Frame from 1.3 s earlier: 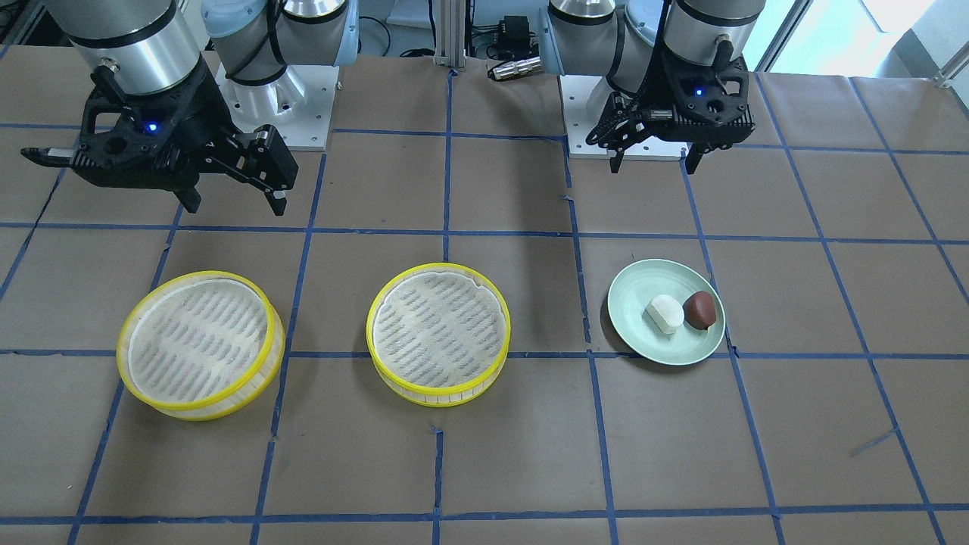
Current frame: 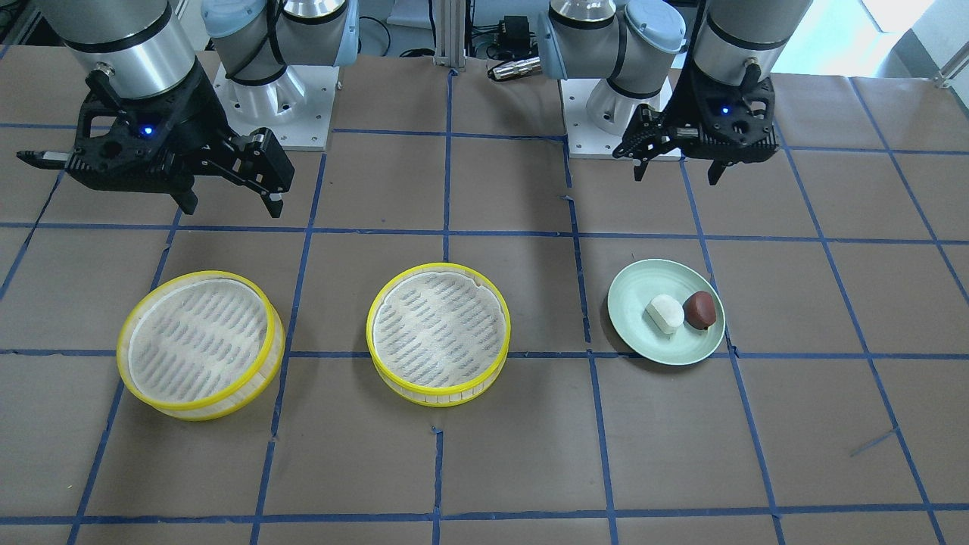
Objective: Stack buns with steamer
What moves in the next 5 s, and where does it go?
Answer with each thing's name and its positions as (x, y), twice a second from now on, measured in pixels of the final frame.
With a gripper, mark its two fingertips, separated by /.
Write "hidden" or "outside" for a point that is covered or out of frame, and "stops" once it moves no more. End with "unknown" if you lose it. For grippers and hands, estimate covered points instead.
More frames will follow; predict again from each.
yellow-rimmed steamer tray: (200, 345) (200, 345) (200, 345) (200, 345) (199, 343) (199, 338) (196, 331) (168, 288) (169, 285) (175, 285) (246, 296)
white bun: (665, 315) (665, 315) (665, 315) (665, 315) (665, 315) (667, 316) (663, 316) (594, 314) (522, 321) (474, 333) hidden
robot's left gripper: (708, 181)/(640, 178) (740, 215)/(677, 210) (718, 287)/(661, 283) (689, 296)/(639, 292) (674, 299)/(636, 295) (664, 303)/(659, 303) (665, 300)/(662, 300) (591, 297)/(589, 297) (495, 309)/(492, 310) (469, 313)/(458, 314) (499, 311)/(446, 315)
robot's right gripper: (276, 212)/(198, 209) (251, 236)/(175, 230) (188, 296)/(119, 294) (166, 327)/(106, 329) (155, 338)/(107, 341) (148, 343)/(125, 345) (126, 334)/(121, 334) (89, 289)/(84, 290) (94, 288)/(89, 288) (98, 288)/(93, 289) (154, 294)/(148, 294)

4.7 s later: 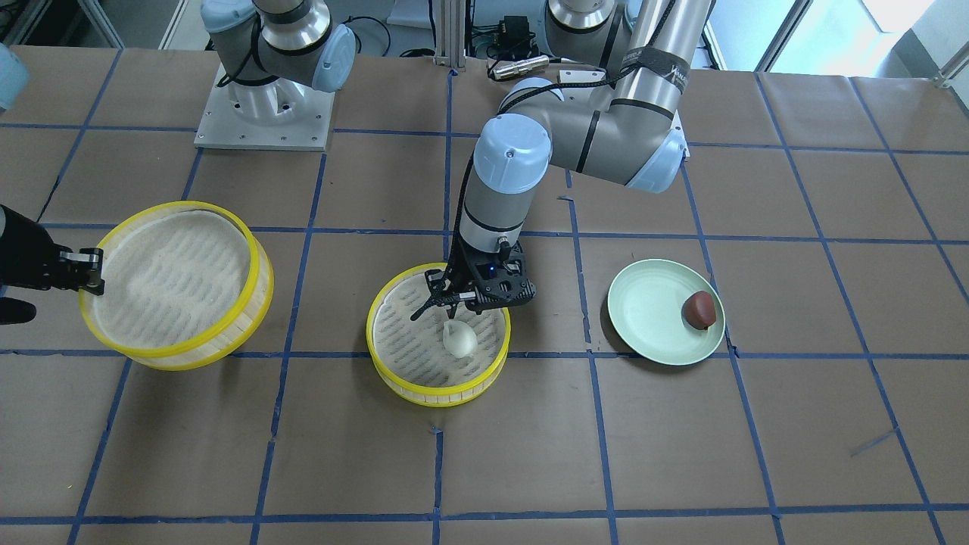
yellow-rimmed steamer tray: (177, 285) (276, 301) (375, 318) (431, 324) (438, 316) stops
brown bun: (700, 310) (700, 310) (700, 310) (700, 310) (699, 310) (698, 310) (690, 310) (610, 304) (529, 298) (458, 295) (415, 300)
robot's left gripper: (475, 311)/(450, 315) (530, 322)/(472, 322) (654, 321)/(596, 313) (704, 307)/(653, 299) (709, 305)/(660, 299) (698, 304)/(665, 300) (692, 305)/(686, 304) (679, 302)/(674, 302) (553, 291)/(547, 292) (451, 290)/(443, 291) (459, 287)/(408, 292)
robot's right gripper: (104, 288)/(98, 289) (189, 297)/(183, 297) (314, 312)/(308, 312) (361, 320)/(356, 320) (365, 314)/(360, 314) (369, 310)/(364, 310) (376, 309)/(349, 308) (318, 248)/(249, 241) (274, 189)/(199, 180) (273, 197)/(197, 191) (274, 198)/(196, 193)

